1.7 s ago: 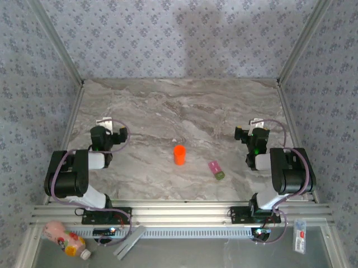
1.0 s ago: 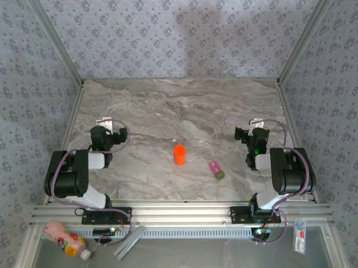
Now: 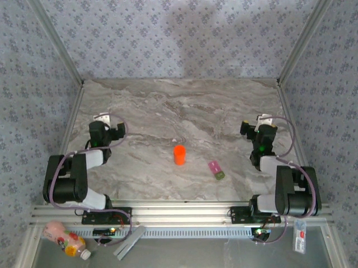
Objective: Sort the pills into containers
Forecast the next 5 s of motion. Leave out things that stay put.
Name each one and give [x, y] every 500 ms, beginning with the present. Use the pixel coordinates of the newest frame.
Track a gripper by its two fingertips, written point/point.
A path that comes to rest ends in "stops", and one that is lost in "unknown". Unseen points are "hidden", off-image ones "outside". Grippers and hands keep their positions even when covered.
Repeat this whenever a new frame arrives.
pink and green pill organizer: [216, 170] [216, 170] [216, 170] [216, 170] [216, 170] [216, 170] [216, 170] [216, 170] [215, 170] [214, 159] [200, 140]
robot's left gripper: [101, 126]/[120, 124] [94, 117]/[114, 113] [94, 120]/[112, 112] [114, 126]/[130, 117] [128, 131]/[145, 123] [129, 130]/[146, 122] [130, 129]/[146, 121] [130, 129]/[146, 121] [130, 129]/[146, 121] [131, 122]/[146, 112] [146, 113]/[154, 99]
robot's right gripper: [247, 121]/[267, 125] [267, 114]/[283, 127] [237, 120]/[254, 127] [214, 140]/[232, 141] [210, 160]/[227, 157] [211, 172]/[227, 169] [211, 174]/[226, 171] [211, 176]/[224, 173] [212, 177]/[222, 174] [211, 167]/[219, 165] [191, 136]/[198, 134]

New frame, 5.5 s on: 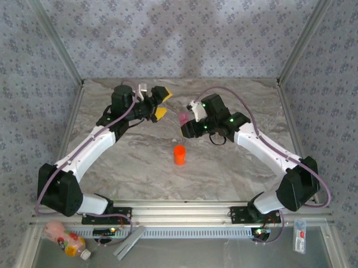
pink and green pill organizer: [185, 122] [186, 121] [186, 120] [187, 119] [188, 119] [191, 120] [203, 126] [221, 142] [220, 147] [217, 144] [215, 141]
robot's left gripper: [166, 109]/[171, 94] [175, 111]/[180, 96] [180, 113]/[185, 99] [181, 113]/[186, 99] [184, 115]/[189, 101] [188, 110]/[192, 96] [173, 113]/[180, 99] [165, 118]/[174, 105] stops
robot's right gripper: [182, 131]/[188, 128] [183, 131]/[189, 128] [183, 129]/[189, 127] [183, 128]/[190, 126] [184, 128]/[191, 126] [185, 129]/[191, 127] [202, 131]/[208, 131] [218, 150]/[225, 152] [213, 149]/[226, 154] [194, 135]/[205, 140] [214, 120]/[225, 126]

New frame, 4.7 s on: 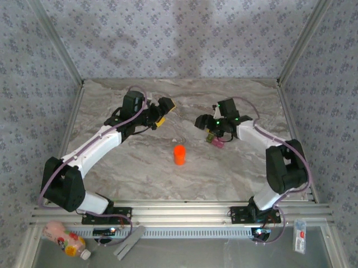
pink and green pill organizer: [215, 141] [214, 142] [213, 142] [208, 142] [208, 141] [209, 140] [207, 140] [202, 142] stops
robot's right gripper: [196, 125]/[207, 130] [218, 123]/[229, 130] [214, 134]/[224, 140] [202, 140]/[213, 145] [207, 138]/[220, 142] [208, 127]/[221, 131] [203, 136]/[216, 141] [198, 138]/[211, 141] [197, 139]/[211, 135] [199, 145]/[212, 139] [198, 151]/[209, 145]

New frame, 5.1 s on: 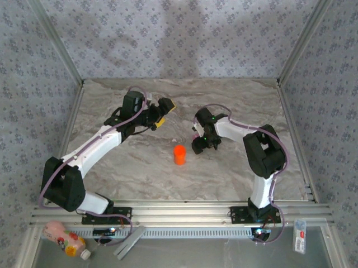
pink and green pill organizer: [202, 141] [202, 140] [202, 140] [203, 140] [203, 139] [201, 131] [196, 118] [193, 116] [191, 116] stops
robot's left gripper: [165, 119]/[174, 107] [165, 119]/[174, 107] [165, 119]/[174, 107] [165, 119]/[174, 107] [165, 119]/[174, 107] [165, 119]/[175, 106] [175, 113]/[180, 98] [182, 115]/[187, 100] stops
robot's right gripper: [198, 151]/[209, 145] [199, 150]/[209, 145] [199, 149]/[209, 144] [200, 148]/[209, 144] [201, 147]/[209, 144] [200, 143]/[207, 140] [194, 125]/[201, 124] [190, 124]/[197, 122] [187, 124]/[194, 122] stops

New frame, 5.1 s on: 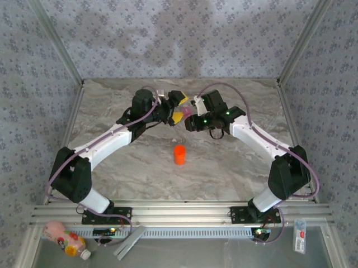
pink and green pill organizer: [190, 117] [189, 118] [189, 118] [202, 130] [197, 128] [190, 127] [194, 133] [198, 134] stops
robot's left gripper: [183, 114]/[187, 98] [183, 113]/[187, 98] [185, 104]/[188, 89] [159, 111]/[166, 97] [155, 122]/[165, 108] [152, 122]/[162, 108] [157, 122]/[167, 108] [167, 120]/[178, 106] [183, 112]/[196, 101] [183, 125]/[199, 120] [185, 131]/[201, 126]
robot's right gripper: [187, 125]/[193, 124] [186, 125]/[193, 124] [186, 126]/[192, 125] [202, 138]/[209, 136] [198, 140]/[204, 137] [190, 137]/[195, 132] [197, 141]/[203, 135] [204, 139]/[213, 131] [207, 136]/[220, 136] [204, 133]/[216, 136] [204, 134]/[216, 137]

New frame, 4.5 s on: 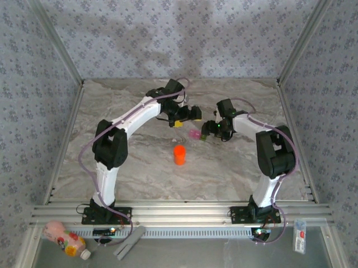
robot's left gripper: [183, 125]/[199, 120] [185, 131]/[201, 126] [187, 133]/[202, 126] [189, 133]/[203, 126] [192, 131]/[206, 123] [194, 129]/[207, 120] [196, 127]/[209, 117] [196, 128]/[209, 119] [198, 122]/[211, 113] [198, 125]/[211, 116] [198, 121]/[212, 111]

